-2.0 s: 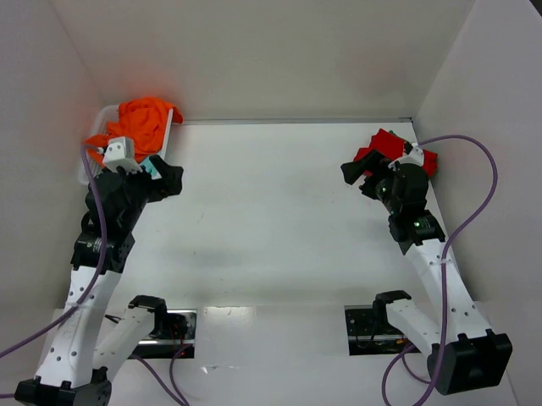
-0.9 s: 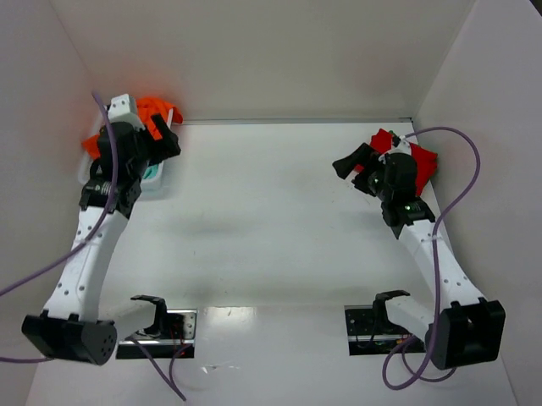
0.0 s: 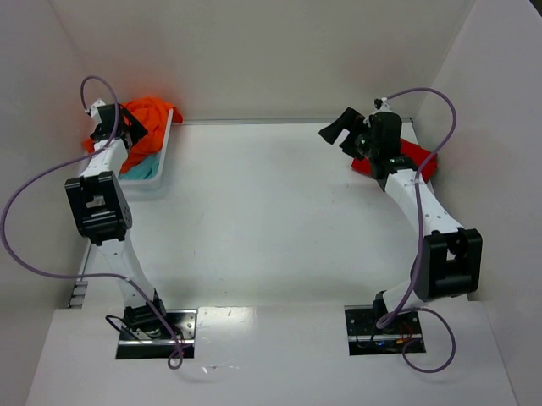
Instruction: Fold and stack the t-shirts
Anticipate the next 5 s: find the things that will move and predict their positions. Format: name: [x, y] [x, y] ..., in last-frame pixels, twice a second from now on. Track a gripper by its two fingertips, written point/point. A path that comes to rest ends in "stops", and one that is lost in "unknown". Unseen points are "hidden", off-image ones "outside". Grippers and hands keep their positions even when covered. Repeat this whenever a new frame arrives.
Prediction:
orange t-shirt: [138, 129] [138, 129] [137, 129] [208, 123] [285, 171] [251, 172] [264, 172] [248, 170] [248, 179] stops
robot's left gripper: [121, 149]/[139, 132] [130, 147]/[141, 137] [141, 122]/[141, 122] [234, 72]/[234, 72] [247, 102]/[247, 102] [247, 115]/[247, 115] [248, 105]/[248, 105] [243, 105]/[243, 105] [242, 113]/[242, 113] stops
robot's right gripper: [320, 131]/[340, 143] [322, 125]/[342, 136] [313, 125]/[333, 135] [268, 137]/[288, 141] [284, 157]/[290, 159] [286, 184]/[303, 190] [274, 198]/[295, 204] [276, 203]/[299, 208] [271, 214]/[294, 218] [265, 211]/[281, 213] [265, 211]/[265, 211]

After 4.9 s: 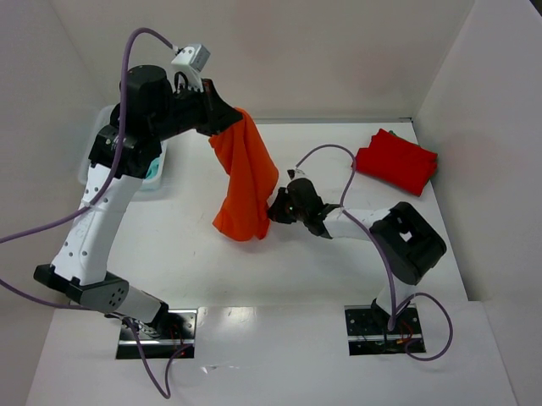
orange t-shirt: [246, 177] [254, 173] [260, 164] [272, 168] [274, 194] [271, 164] [266, 162] [272, 179] [275, 185] stops
robot's left gripper: [242, 114]/[242, 114] [227, 120]/[227, 120] [176, 121]/[176, 121] [175, 148]/[175, 148] [188, 186]/[188, 186] [204, 137]/[204, 137] [188, 131]/[206, 129] [176, 168]/[204, 167] [195, 179]/[221, 177] [240, 146]/[263, 147] [257, 141]/[280, 140]
robot's right gripper: [266, 214]/[266, 214] [291, 174]/[291, 174] [347, 125]/[347, 125] [383, 101]/[383, 101] [374, 134]/[374, 134] [353, 100]/[353, 100] [359, 118]/[359, 118] [324, 192]/[348, 203] [318, 195]/[341, 206] [313, 195]/[337, 205] [315, 192]/[338, 202]

